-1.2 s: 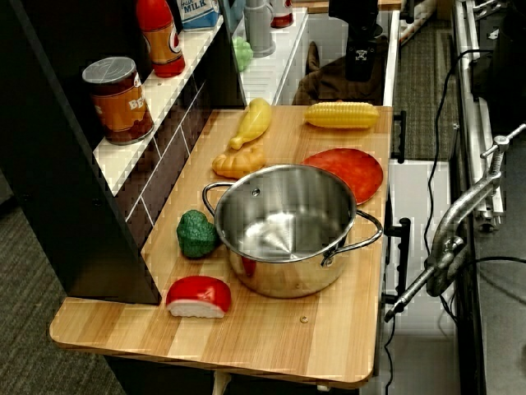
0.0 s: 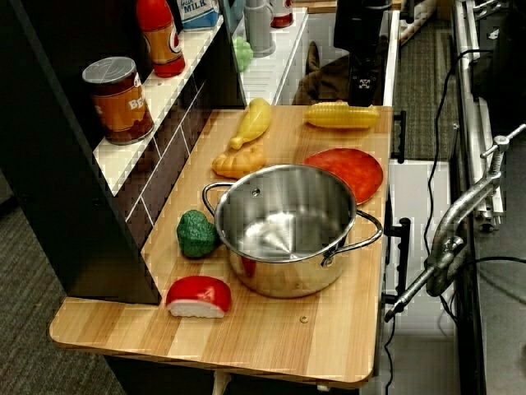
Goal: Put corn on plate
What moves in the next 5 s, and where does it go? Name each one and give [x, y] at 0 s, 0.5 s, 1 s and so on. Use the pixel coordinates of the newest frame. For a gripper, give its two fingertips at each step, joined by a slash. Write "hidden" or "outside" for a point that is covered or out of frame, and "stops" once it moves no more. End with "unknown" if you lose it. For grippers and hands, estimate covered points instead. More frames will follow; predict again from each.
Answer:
yellow corn cob: [342, 115] [339, 121] [336, 128] [336, 132] [338, 135] [332, 127] [325, 119] [319, 111] [326, 124] [336, 143] [343, 158]
black robot gripper: [360, 105]/[363, 81] [345, 121]/[352, 97] [330, 137]/[341, 112] [325, 143]/[336, 120] [327, 144]/[337, 125] [319, 137]/[327, 118] [310, 131]/[316, 110] [302, 124]/[306, 103] [308, 137]/[313, 116] [319, 155]/[324, 135] [327, 170]/[332, 150]

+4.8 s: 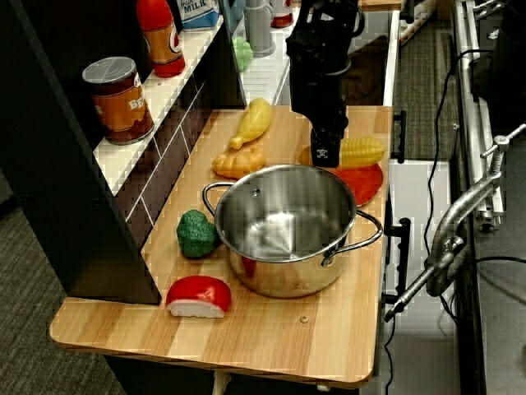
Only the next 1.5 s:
yellow corn cob: [342, 154] [343, 165] [345, 172] [345, 174]
black robot gripper: [325, 166]/[330, 146] [329, 176]/[333, 156] [331, 182]/[336, 162] [331, 184]/[336, 161]

